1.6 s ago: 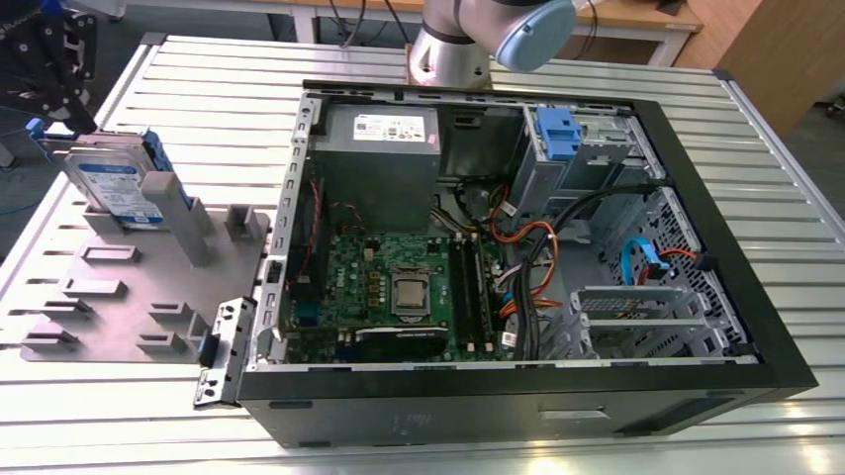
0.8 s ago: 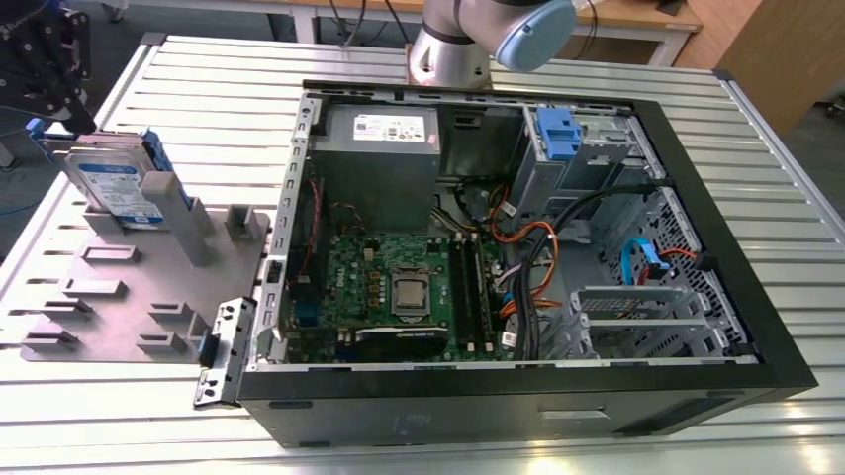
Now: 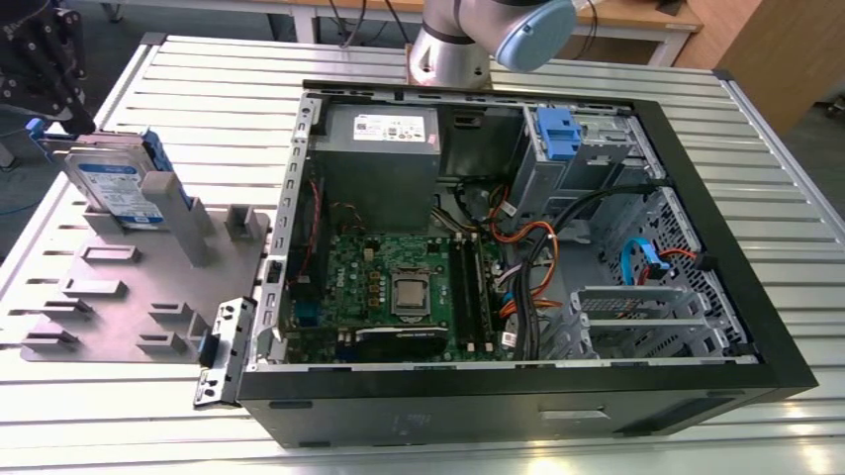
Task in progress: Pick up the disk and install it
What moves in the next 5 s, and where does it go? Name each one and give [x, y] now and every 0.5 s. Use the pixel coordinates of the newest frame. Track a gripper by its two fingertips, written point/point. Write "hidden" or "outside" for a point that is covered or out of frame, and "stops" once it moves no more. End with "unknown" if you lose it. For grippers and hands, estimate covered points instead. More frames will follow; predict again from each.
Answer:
gripper: [92, 142]/[92, 142] [95, 137]/[95, 138] [97, 139]/[97, 139] [98, 140]/[97, 141] [100, 142]/[100, 142] [102, 142]/[102, 143] [105, 138]/[99, 147] [109, 131]/[95, 153] [112, 124]/[89, 158] [112, 126]/[91, 161] [113, 131]/[95, 166]

